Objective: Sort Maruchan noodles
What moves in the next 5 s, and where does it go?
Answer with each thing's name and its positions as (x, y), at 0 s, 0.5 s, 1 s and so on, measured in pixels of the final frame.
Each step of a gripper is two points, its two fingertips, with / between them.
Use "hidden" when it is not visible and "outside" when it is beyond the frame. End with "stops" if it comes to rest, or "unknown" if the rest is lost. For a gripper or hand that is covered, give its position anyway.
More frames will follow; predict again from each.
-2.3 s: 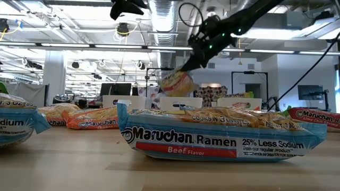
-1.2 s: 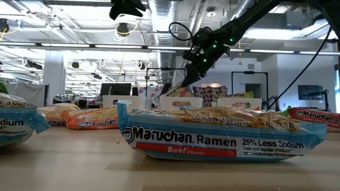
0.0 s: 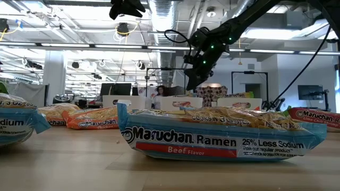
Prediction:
robot's left gripper: (142, 17)/(145, 13) (139, 21)/(142, 17) (132, 27)/(135, 23) (118, 35)/(121, 31) (110, 38)/(111, 34) (107, 39)/(109, 35) (101, 42)/(101, 38) stops
robot's right gripper: (186, 89)/(190, 88) (183, 72)/(187, 72) (196, 67)/(197, 67) (209, 64)/(212, 67) (215, 50)/(219, 55) (227, 33)/(233, 40) (250, 18)/(252, 28) (331, 10)/(309, 27) outside outside outside

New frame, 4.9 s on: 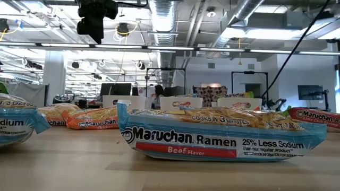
orange ramen packet: hidden hidden hidden hidden hidden (294, 85) (249, 75) (204, 66) (181, 53) (177, 43) (180, 43)
robot's left gripper: (101, 43)/(102, 39) (101, 43)/(103, 38) (100, 43)/(103, 39) (101, 43)/(102, 39) (101, 43)/(102, 39) (101, 43)/(102, 39) (101, 45)/(100, 42) (112, 41)/(114, 34) (139, 26)/(142, 18) (153, 29)/(156, 22) (163, 35)/(167, 28)
robot's right gripper: outside outside outside outside outside (277, 60)/(277, 60) (211, 56)/(211, 56) (190, 56)/(191, 56) (182, 42)/(182, 42) (178, 34)/(178, 34) (181, 36)/(181, 36)

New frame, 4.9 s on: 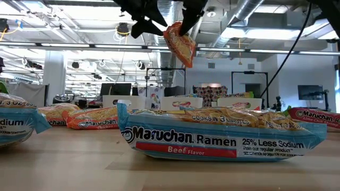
orange ramen packet: (180, 44) (177, 43) (175, 41) (174, 39) (172, 40) (166, 47) (157, 55) (142, 65) (137, 75) (137, 85) (139, 95)
robot's left gripper: (163, 34)/(167, 26) (164, 34)/(168, 26) (164, 33)/(168, 25) (163, 34)/(167, 26) (164, 32)/(165, 30) (162, 34)/(162, 34) (149, 47)/(149, 47) (137, 52)/(137, 52) (131, 68)/(131, 68) (131, 73)/(131, 73) (134, 87)/(134, 87)
robot's right gripper: (181, 36)/(181, 36) (178, 34)/(178, 34) (175, 31)/(175, 32) (172, 29)/(172, 29) (169, 26)/(169, 26) (170, 27)/(171, 27) (180, 21)/(181, 21) (197, 12)/(199, 13) (201, 20)/(203, 21) stops

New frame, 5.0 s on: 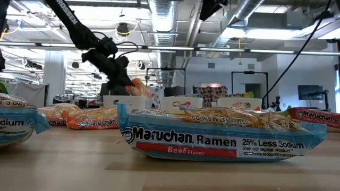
orange ramen packet: (139, 95) (136, 98) (134, 100) (133, 101) (131, 103) (130, 103) (129, 104) (128, 106) stops
robot's left gripper: (134, 87)/(134, 87) (129, 92)/(130, 91) (125, 95)/(129, 93) (127, 96)/(130, 93) (125, 101)/(129, 99) (126, 94)/(130, 90) (127, 97)/(131, 93) (124, 101)/(128, 97) (122, 100)/(126, 97) (123, 96)/(127, 92) (130, 81)/(133, 76)

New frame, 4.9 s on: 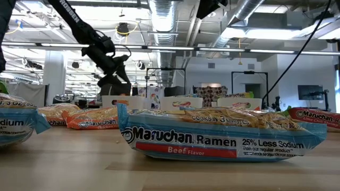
blue beef ramen packet: (219, 134) (219, 134) (219, 134) (219, 134) (219, 134) (219, 134) (219, 134) (219, 134) (219, 134) (215, 127) (200, 105)
robot's left gripper: (127, 85)/(130, 81) (142, 51)/(142, 44) (149, 29)/(147, 21) (140, 9)/outside outside (137, 4)/outside (137, 10)/(138, 0) (131, 16)/(133, 6) (128, 20)/(131, 10) (128, 22)/(131, 13) (127, 22)/(130, 14)
robot's right gripper: (197, 18)/(200, 19) (202, 21)/(205, 22) (206, 16)/(209, 23) (216, 34)/(219, 43) (246, 55)/(247, 66) (272, 55)/(268, 72) (231, 39)/(220, 58) (192, 49)/(183, 65) (202, 102)/(193, 113) (206, 122)/(200, 129) (201, 127)/(201, 127)

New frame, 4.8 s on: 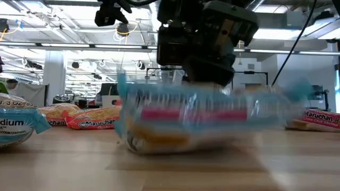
blue beef ramen packet: (209, 115) (186, 91) (174, 71) (177, 65) (177, 68) (180, 69) (180, 83) (183, 94) (184, 95) (184, 99) (183, 105)
robot's left gripper: (128, 22)/(131, 14) (126, 23)/(129, 14) (124, 25)/(127, 16) (125, 28)/(128, 21) (128, 32)/(131, 27) (126, 37)/(129, 34) stops
robot's right gripper: (205, 137)/(204, 138) (182, 79)/(181, 79) (182, 51)/(182, 51) (186, 56)/(186, 56) (182, 56)/(182, 56) (184, 59)/(184, 59) (183, 76)/(183, 76) (186, 83)/(186, 83) (186, 85)/(186, 85) (187, 85)/(188, 84) (182, 78)/(183, 78)

